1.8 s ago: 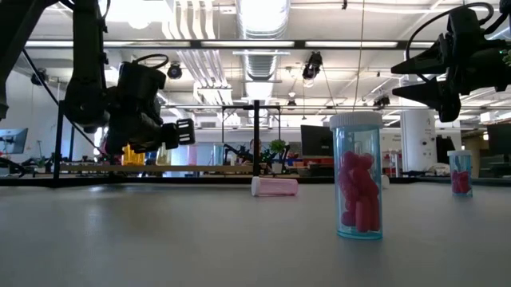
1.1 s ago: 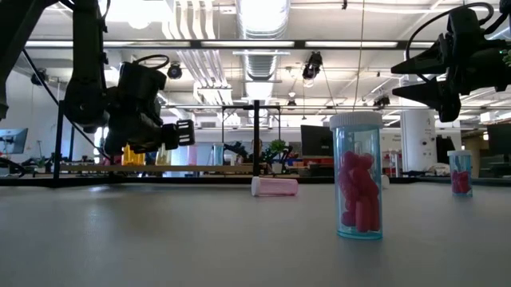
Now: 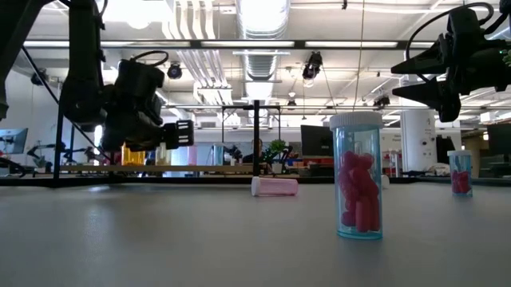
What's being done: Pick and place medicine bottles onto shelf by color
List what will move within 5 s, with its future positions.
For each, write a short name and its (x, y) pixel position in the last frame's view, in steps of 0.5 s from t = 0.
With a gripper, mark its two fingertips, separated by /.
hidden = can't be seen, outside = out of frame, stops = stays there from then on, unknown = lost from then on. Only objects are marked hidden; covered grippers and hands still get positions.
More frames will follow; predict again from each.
robot's left gripper: (157, 144)/(171, 144) (151, 140)/(169, 141) (161, 137)/(185, 138) (193, 135)/(214, 129) (222, 139)/(245, 125) (243, 155)/(271, 134) (257, 165)/(284, 136) (258, 154)/(290, 131) (267, 145)/(288, 140) (270, 177)/(290, 177) (268, 192)/(286, 195)

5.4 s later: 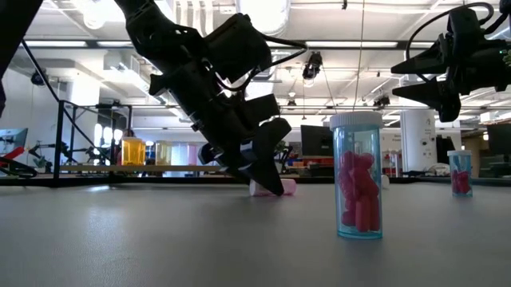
pink medicine bottle with white cap: (272, 187) (257, 187) (223, 186) (189, 185) (155, 185) stops
robot's left gripper: (271, 193)/(281, 194) (253, 195)/(259, 197) (184, 198)/(189, 200) (152, 194)/(156, 195) (156, 191)/(161, 192) (156, 188)/(167, 191) (165, 178)/(187, 177) (161, 154)/(198, 132) (145, 148)/(183, 123) (153, 135)/(173, 137) (155, 165)/(166, 161)

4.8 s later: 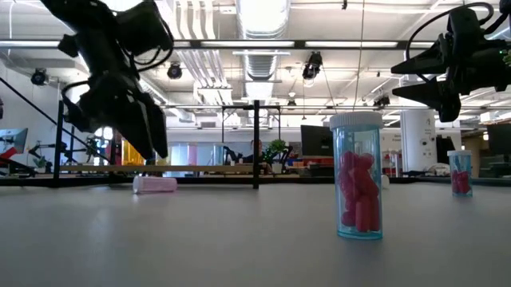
pink medicine bottle with white cap: (155, 185) (155, 185) (155, 185) (155, 184) (156, 183) (158, 182) (161, 178) (165, 161) (168, 140) (174, 132) (185, 143)
robot's left gripper: (153, 158)/(167, 155) (152, 181)/(162, 174) (151, 188)/(162, 180) (151, 193)/(160, 187) (153, 191)/(158, 188) (157, 189)/(161, 187) (160, 184)/(167, 180) (169, 165)/(176, 162) (173, 132)/(179, 130) (176, 127)/(183, 128) (183, 140)/(190, 140)

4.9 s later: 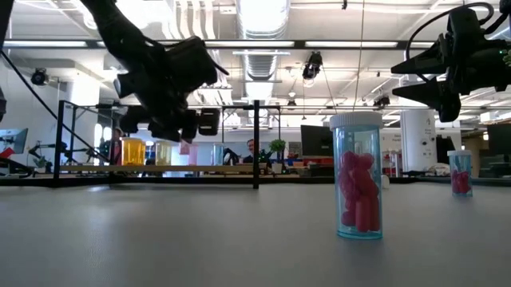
pink medicine bottle with white cap: (184, 142) (186, 146) (188, 148) (190, 150) (191, 153) stops
robot's left gripper: (183, 139)/(190, 139) (183, 143)/(190, 143) (182, 150)/(189, 150) (187, 149)/(194, 149) (188, 153)/(194, 154) (189, 153)/(195, 153) (185, 152)/(199, 153) (189, 145)/(203, 146) (187, 135)/(201, 136) (205, 127)/(219, 125) (205, 145)/(219, 143)

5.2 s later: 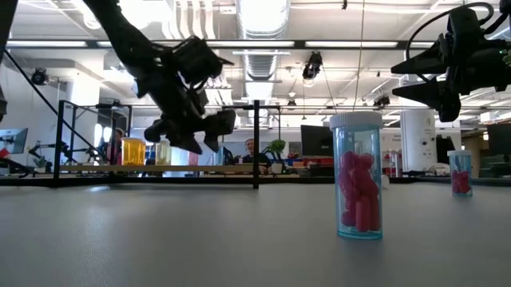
robot's left gripper: (203, 152)/(216, 151) (195, 153)/(209, 152) (197, 149)/(211, 148) (209, 134)/(223, 131) (209, 111)/(223, 107) (160, 53)/(169, 46) (140, 45)/(147, 37) (132, 55)/(141, 52) (170, 53)/(168, 52) (151, 54)/(148, 53) (137, 76)/(137, 78)

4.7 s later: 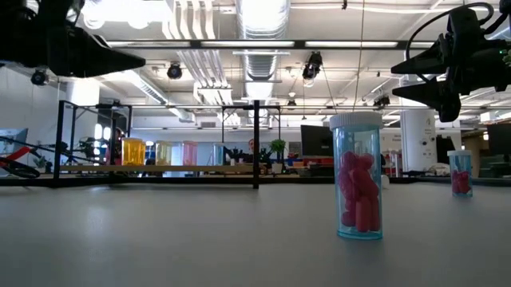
robot's left gripper: (143, 59)/(142, 59) (136, 77)/(137, 79) (136, 82)/(137, 81) (137, 87)/(138, 87) (132, 87)/(119, 88) (133, 86)/(122, 87) (135, 94)/(136, 98) (134, 90)/(136, 93) (128, 77)/(133, 75) (119, 75)/(127, 73) (121, 78)/(129, 76)
robot's right gripper: (401, 90)/(402, 107) (401, 90)/(402, 107) (401, 90)/(402, 107) (402, 67)/(402, 85) (404, 58)/(405, 74) (404, 57)/(406, 73) (404, 58)/(406, 72) (402, 63)/(404, 77) (386, 82)/(394, 90) (380, 105)/(395, 114) (365, 100)/(380, 113)

